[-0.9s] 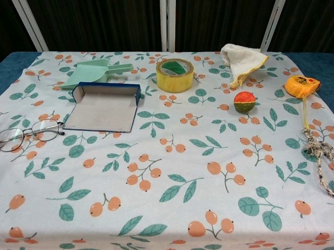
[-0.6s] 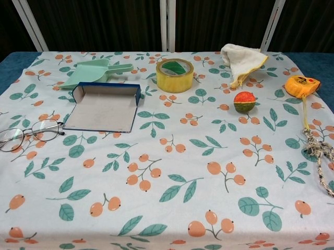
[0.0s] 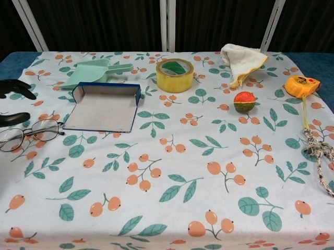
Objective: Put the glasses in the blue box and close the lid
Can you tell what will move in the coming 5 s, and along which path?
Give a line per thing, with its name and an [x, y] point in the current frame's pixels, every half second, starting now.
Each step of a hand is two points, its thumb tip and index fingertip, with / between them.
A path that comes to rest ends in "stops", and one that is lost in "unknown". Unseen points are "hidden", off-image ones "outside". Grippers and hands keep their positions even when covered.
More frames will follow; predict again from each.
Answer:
wire-rimmed glasses: [29, 134] [29, 134] [27, 132] [26, 131] [37, 117] [71, 109] [104, 109] [108, 105] [100, 97] [102, 99] [102, 99]
five-fingered robot hand: [29, 116]/[35, 98] [29, 137]/[34, 118] [28, 132]/[31, 123] [27, 128]/[29, 124] [37, 114]/[39, 111] [70, 107]/[73, 103] [104, 106]/[106, 103] [107, 102]/[109, 99] [99, 95]/[101, 91] [101, 96]/[105, 87] [98, 106]/[102, 68]

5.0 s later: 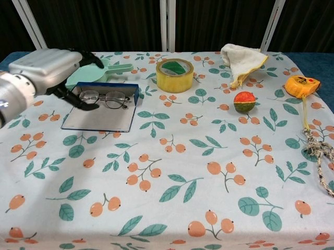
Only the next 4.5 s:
wire-rimmed glasses: [102, 99] [102, 99] [102, 99] [103, 98] [105, 93] [103, 99] [71, 124] hidden hidden hidden
blue glasses box: [101, 106] [101, 106] [101, 106] [103, 105] [106, 97] [101, 100] [65, 125] [61, 128] [68, 124] [69, 124]
five-fingered robot hand: [98, 106]/[102, 67] [73, 136]/[92, 101] [83, 134]/[97, 109] [88, 129]/[99, 111] [95, 109]/[102, 99] [86, 104]/[91, 98] [44, 122]/[48, 116] [52, 118]/[56, 111] [60, 115]/[72, 73] [21, 115]/[15, 75]

